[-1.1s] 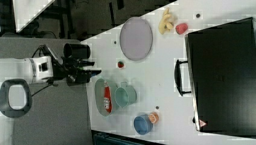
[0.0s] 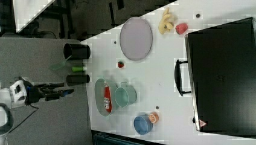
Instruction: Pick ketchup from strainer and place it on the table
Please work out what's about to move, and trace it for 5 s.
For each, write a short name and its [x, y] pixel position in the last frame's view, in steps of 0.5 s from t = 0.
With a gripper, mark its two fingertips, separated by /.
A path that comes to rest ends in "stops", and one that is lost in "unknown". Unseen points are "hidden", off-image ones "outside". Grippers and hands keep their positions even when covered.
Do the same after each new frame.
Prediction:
red ketchup bottle: [107, 98] [107, 98] [107, 98] [107, 98] [107, 98] [107, 98] [92, 98] [84, 93] [84, 82] [84, 71] [106, 68]
black robot gripper: [64, 85]/[74, 91] [70, 100]/[77, 102] [84, 106]/[89, 106] [99, 105]/[104, 104] [103, 104]/[108, 103] [106, 103]/[111, 103] [91, 105]/[97, 105] [83, 101]/[89, 101] [82, 89]/[89, 92] [81, 77]/[89, 82] [103, 74]/[110, 80]

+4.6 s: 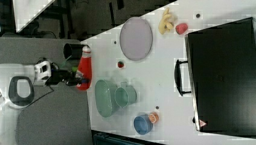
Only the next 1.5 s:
red ketchup bottle: [84, 70] [109, 68] [132, 69] [147, 74]
black robot gripper: [81, 76]/[89, 81] [106, 74]/[113, 80] [129, 74]/[136, 80] [144, 79]/[150, 85]

